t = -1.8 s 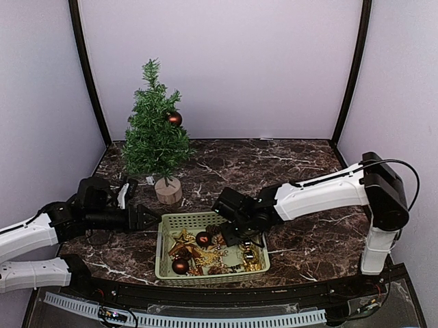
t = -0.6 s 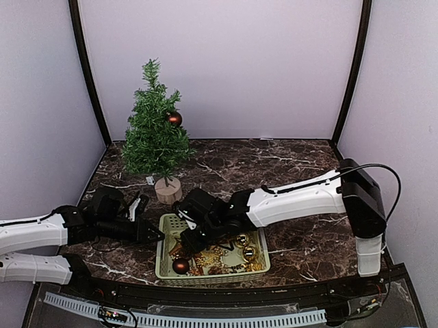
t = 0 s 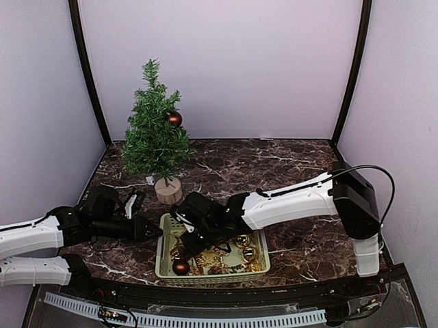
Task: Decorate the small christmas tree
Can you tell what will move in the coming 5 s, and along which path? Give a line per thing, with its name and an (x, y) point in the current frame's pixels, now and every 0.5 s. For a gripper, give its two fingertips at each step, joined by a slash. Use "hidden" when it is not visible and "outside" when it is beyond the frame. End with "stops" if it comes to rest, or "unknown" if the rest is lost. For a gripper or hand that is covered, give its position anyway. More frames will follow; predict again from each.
copper ribbon bow: (183, 251) (197, 239) (192, 217) (176, 211) (175, 212) (178, 210) (173, 190) (172, 184) (174, 184) (175, 188) (174, 195)
left gripper: (163, 232)/(163, 234) (160, 214)/(160, 217) (172, 197)/(172, 200) (175, 196)/(174, 202) (176, 196)/(173, 206) (175, 198)/(174, 202) (164, 182)/(164, 185) (161, 176)/(161, 179) (160, 180)/(160, 183) (163, 187)/(162, 190) (168, 195)/(166, 200)
right gripper: (185, 251)/(188, 254) (196, 241)/(198, 243) (196, 212)/(197, 215) (182, 208)/(183, 211) (179, 210)/(181, 213) (181, 212)/(183, 215) (185, 187)/(186, 190) (179, 189)/(179, 193) (179, 186)/(179, 189) (180, 186)/(180, 189) (182, 191)/(182, 193)

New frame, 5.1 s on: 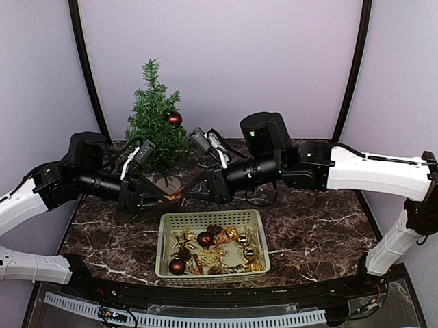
copper ribbon bow: (174, 196) (165, 161) (157, 137) (149, 133) (150, 128) (152, 128) (152, 128) (158, 131) stops
left gripper: (169, 196)/(167, 202) (144, 163)/(144, 167) (132, 140)/(132, 143) (137, 132)/(137, 135) (141, 128)/(141, 131) (147, 130)/(147, 132) (140, 126)/(140, 129) (136, 133)/(136, 136) (139, 170)/(139, 173) (148, 206)/(148, 208) (164, 233)/(164, 236)
right gripper: (182, 191)/(183, 194) (175, 157)/(176, 159) (167, 134)/(167, 136) (158, 129)/(158, 132) (159, 125)/(159, 128) (161, 126)/(161, 128) (160, 127)/(160, 130) (165, 115)/(167, 121) (197, 131)/(198, 136) (209, 169)/(211, 172) (195, 223)/(199, 227)

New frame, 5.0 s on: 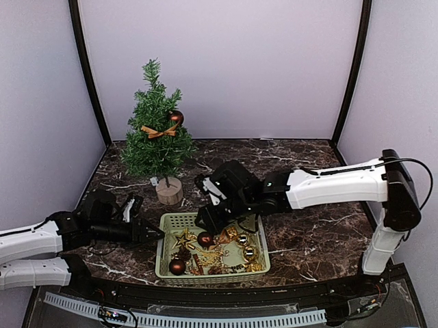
gold star tree topper: (185, 241) (185, 241) (187, 242) (188, 242) (187, 242) (187, 240) (190, 233) (203, 214) (190, 178) (181, 160) (180, 161)
left gripper: (164, 233)/(164, 236) (167, 237)/(167, 239) (169, 236)/(169, 239) (170, 236)/(170, 238) (170, 236)/(170, 238) (169, 235)/(169, 238) (167, 234)/(167, 237) (155, 205)/(155, 208) (168, 176)/(168, 179) (168, 166)/(168, 169) (169, 163)/(169, 166)
right gripper: (196, 222)/(200, 226) (180, 230)/(187, 236) (180, 236)/(188, 243) (184, 237)/(191, 242) (186, 236)/(190, 240) (187, 232)/(189, 235) (190, 222)/(192, 225) (204, 206)/(205, 208) (193, 169)/(194, 172) (188, 151)/(189, 154) (186, 152)/(187, 155)

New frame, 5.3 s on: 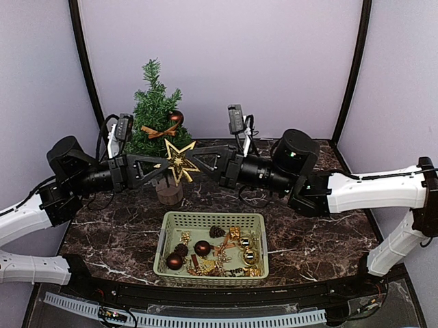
gold star tree topper: (179, 162) (164, 114) (149, 69) (136, 45) (141, 47) (143, 45) (144, 48) (144, 52) (143, 54) (146, 51) (148, 50)
left gripper: (170, 161)/(170, 164) (155, 113)/(155, 116) (141, 69)/(141, 71) (129, 44)/(129, 46) (132, 46)/(132, 49) (135, 44)/(135, 47) (136, 46)/(136, 49) (136, 50)/(136, 53) (135, 53)/(135, 55) (137, 54)/(137, 57) (136, 72)/(136, 75)
right gripper: (185, 152)/(186, 156) (204, 149)/(205, 155) (218, 148)/(219, 155) (212, 155)/(213, 160) (206, 163)/(207, 166) (205, 167)/(205, 169) (204, 169)/(204, 171) (202, 172)/(202, 174) (201, 173)/(202, 176) stops

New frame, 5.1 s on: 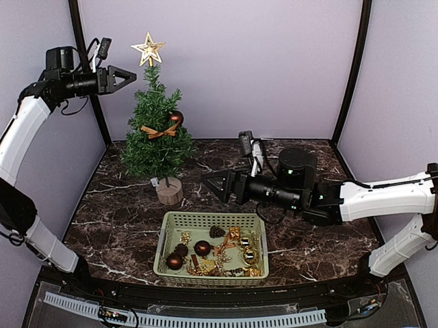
shiny gold bauble: (250, 257) (250, 257) (250, 257) (250, 257) (251, 257) (250, 259) (248, 259) (245, 248) (239, 223) (228, 207) (220, 201)
left gripper: (136, 75)/(136, 78) (123, 164)/(123, 167) (151, 212)/(151, 215) (166, 235)/(166, 238) (170, 237)/(170, 240) (169, 237)/(169, 239) (165, 229)/(165, 232) (162, 208)/(162, 211) (173, 194)/(173, 198) (190, 202)/(190, 205) (203, 209)/(203, 211)
right gripper: (201, 176)/(201, 178) (229, 199)/(230, 203) (221, 237)/(225, 240) (225, 256)/(232, 257) (237, 261)/(250, 258) (240, 264)/(255, 259) (238, 265)/(253, 259) (235, 252)/(248, 251) (229, 220)/(237, 229) (219, 199)/(225, 208) (211, 184)/(217, 193)

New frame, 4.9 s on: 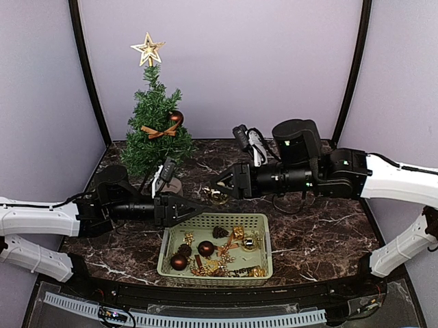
shiny gold bauble: (218, 195) (229, 225) (239, 255) (236, 245) (232, 235) (228, 225) (224, 215) (220, 204) (216, 197) (211, 197) (209, 197)
left gripper: (204, 208)/(204, 210) (201, 213)/(201, 216) (198, 218)/(198, 221) (197, 217)/(197, 220) (197, 216)/(197, 219) (197, 214)/(197, 217) (198, 212)/(198, 216) (198, 211)/(198, 214) (197, 209)/(197, 212) (196, 205)/(196, 209) (192, 204)/(192, 208)
right gripper: (210, 182)/(216, 191) (216, 195)/(220, 203) (221, 208)/(225, 214) (219, 210)/(223, 217) (217, 208)/(220, 215) (215, 205)/(217, 213) (213, 202)/(213, 210) (211, 200)/(210, 208) (208, 199)/(206, 207) (203, 200)/(202, 208) (202, 200)/(201, 208)

